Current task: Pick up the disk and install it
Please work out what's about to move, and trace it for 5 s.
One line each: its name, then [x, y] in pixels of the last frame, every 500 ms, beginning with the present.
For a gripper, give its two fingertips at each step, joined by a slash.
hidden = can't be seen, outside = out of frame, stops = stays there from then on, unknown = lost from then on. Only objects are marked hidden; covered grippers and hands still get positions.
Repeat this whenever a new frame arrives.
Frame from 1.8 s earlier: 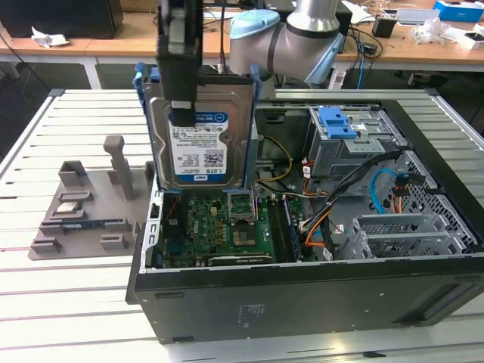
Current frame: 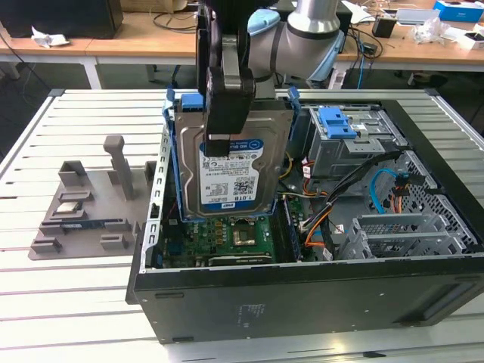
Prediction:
hard drive in blue caddy: [230, 159] [230, 168] [230, 177] [231, 183] [231, 183] [252, 182] [280, 182] [309, 181] [335, 180] [358, 180] [375, 179]
black two-finger gripper: [217, 155]/[218, 142] [217, 166]/[218, 153] [217, 177]/[218, 163] [217, 183]/[218, 169] [218, 183]/[219, 169] [239, 182]/[239, 169] [267, 182]/[266, 168] [298, 181]/[296, 167] [326, 180]/[323, 167] [350, 180]/[347, 167] [368, 179]/[365, 166]

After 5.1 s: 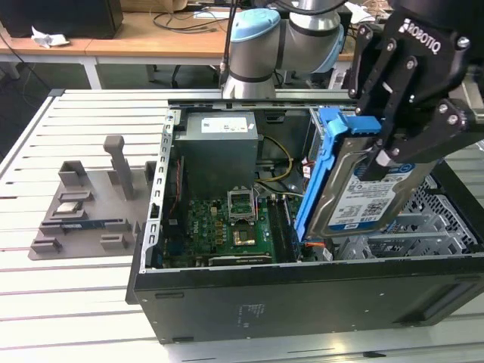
hard drive in blue caddy: [378, 179] [391, 179] [405, 178] [418, 177] [424, 177] [431, 177] [439, 176] [443, 175] [446, 174] [448, 173] [449, 172]
black two-finger gripper: [372, 179]/[368, 166] [390, 179]/[386, 166] [408, 178]/[403, 166] [426, 178]/[421, 166] [436, 178]/[430, 166] [445, 178]/[440, 165] [457, 177]/[452, 165] [462, 176]/[456, 164] [464, 175]/[459, 163] [466, 174]/[461, 162] [468, 173]/[463, 161]

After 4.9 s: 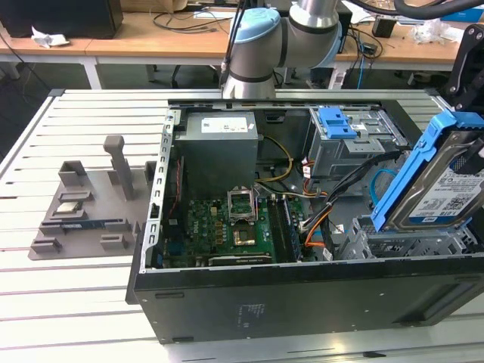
hard drive in blue caddy: [449, 172] [449, 172] [449, 172] [447, 172] [442, 171] [439, 173] [435, 176] [431, 178] [429, 182] [424, 189] [417, 200]
black two-finger gripper: [468, 173]/[463, 161] [468, 173]/[463, 161] [468, 173]/[463, 161] [464, 173]/[459, 161] [457, 173]/[451, 161] [452, 176]/[447, 164] [448, 178]/[443, 167] [444, 181]/[439, 169] [441, 184]/[435, 173] [435, 191]/[430, 180] [427, 202]/[421, 191]

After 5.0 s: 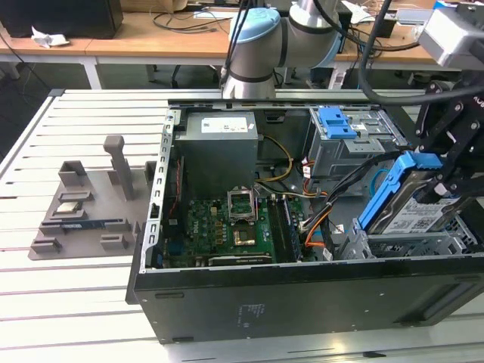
hard drive in blue caddy: [417, 200] [414, 206] [405, 221] [392, 240] stops
black two-finger gripper: [427, 202]/[421, 191] [421, 208]/[416, 198] [418, 212]/[409, 197] [419, 213]/[401, 191] [415, 207]/[406, 197] [413, 203]/[410, 200] [413, 203]/[410, 200] [414, 203]/[411, 200] [428, 199]/[425, 196] [438, 196]/[435, 193] [442, 198]/[439, 195]

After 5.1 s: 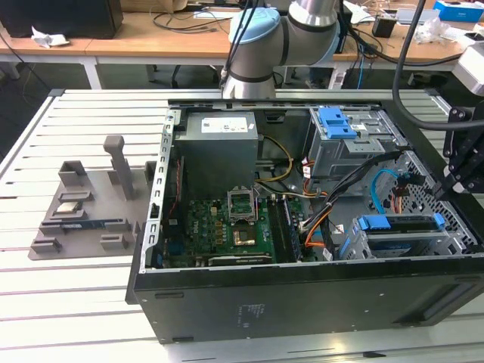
black two-finger gripper: [442, 199]/[439, 196] [443, 199]/[439, 195] [445, 202]/[434, 190] [439, 195]/[425, 181] [433, 190]/[418, 175] [426, 185]/[413, 172] [423, 185]/[411, 173] [420, 185]/[410, 175] [417, 185]/[409, 177] [414, 185]/[408, 179] [414, 190]/[409, 186]

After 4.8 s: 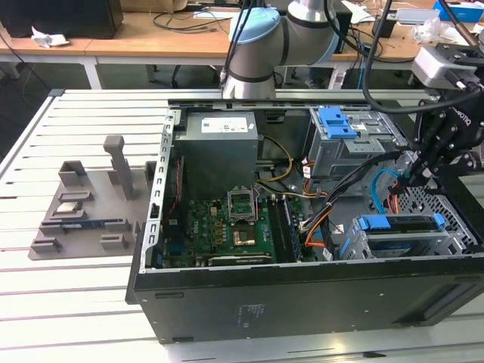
black power connector with orange wires: [408, 183] [412, 195] [417, 207] [418, 212] stops
black two-finger gripper: [412, 185]/[408, 181] [416, 197]/[412, 193] [420, 209]/[416, 205] [421, 215]/[417, 211] [420, 215]/[416, 212] [419, 216]/[415, 212] [418, 217]/[414, 213] [421, 216]/[415, 208] [432, 197]/[427, 191] [436, 194]/[428, 183] [438, 194]/[426, 179]

